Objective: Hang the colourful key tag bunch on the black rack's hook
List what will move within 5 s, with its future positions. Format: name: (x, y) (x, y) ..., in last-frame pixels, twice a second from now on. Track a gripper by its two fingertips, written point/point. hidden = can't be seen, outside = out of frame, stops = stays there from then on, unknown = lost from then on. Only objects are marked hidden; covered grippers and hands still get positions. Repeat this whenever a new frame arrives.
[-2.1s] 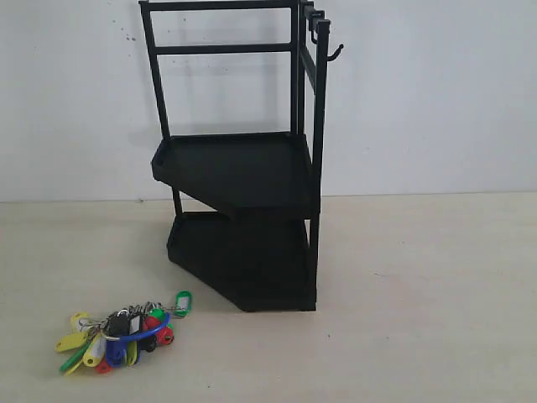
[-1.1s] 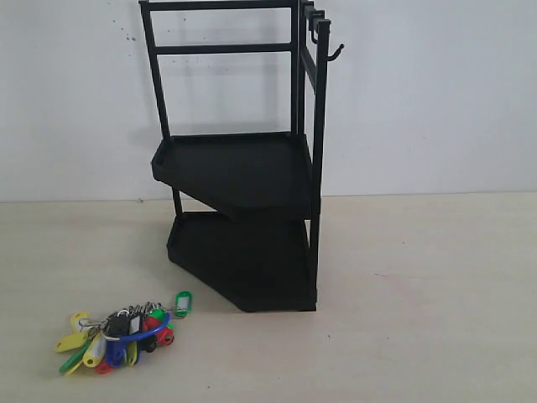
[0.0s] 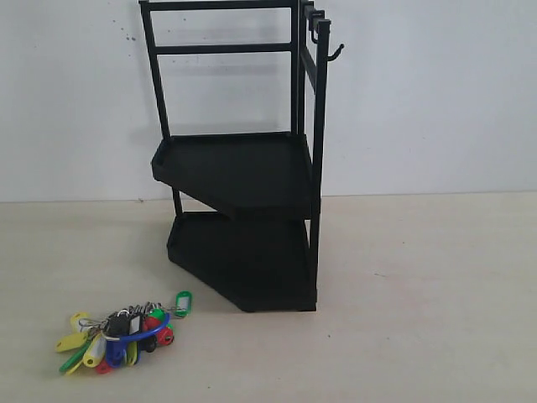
robot's right gripper: outside outside (522, 249)/(523, 249) (251, 287)/(251, 286) (174, 316)/(177, 304) (122, 353)/(123, 313) (156, 344)/(152, 310) (162, 344)/(158, 310) (158, 351)/(154, 317) (148, 343)/(147, 310) (145, 329)/(145, 324)

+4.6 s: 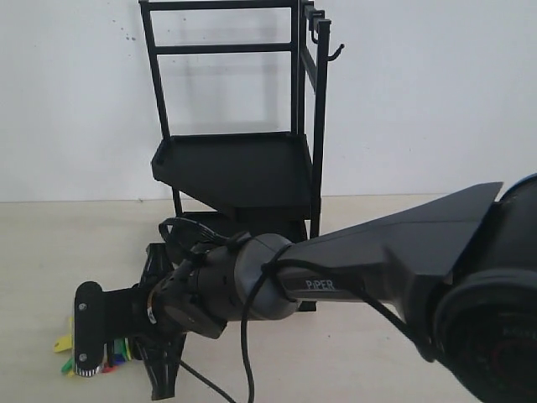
colourful key tag bunch: (122, 335) (125, 329) (121, 299) (114, 245) (140, 207) (252, 170) (364, 133) (388, 155) (415, 152) (440, 137) (413, 130)
robot's right gripper: (147, 343)/(147, 310) (145, 329)/(145, 325) (122, 248)/(125, 245) (107, 189)/(112, 187) (131, 148)/(136, 147) (310, 145)/(315, 142) (406, 81)/(411, 80) (397, 83)/(402, 82) (433, 71)/(438, 70) (435, 55)/(440, 54) (427, 61)/(432, 59)

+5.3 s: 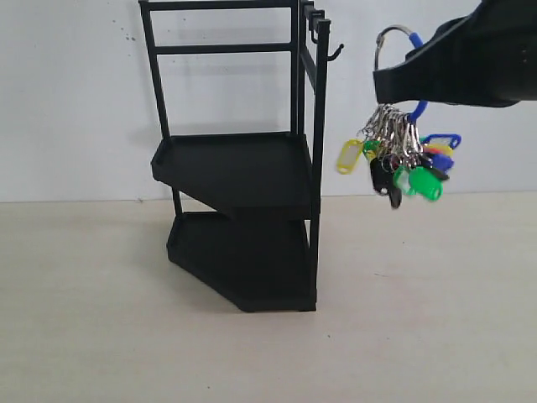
colourful key tag bunch: (401, 134) (370, 113) (349, 113) (339, 136) (327, 139) (319, 140) (325, 141) stops
robot's right gripper: (408, 66)/(413, 64) (379, 39)/(383, 37) (354, 47)/(358, 46) (351, 75)/(355, 74) (344, 77)/(358, 72) (345, 61)/(388, 48) outside outside outside outside outside

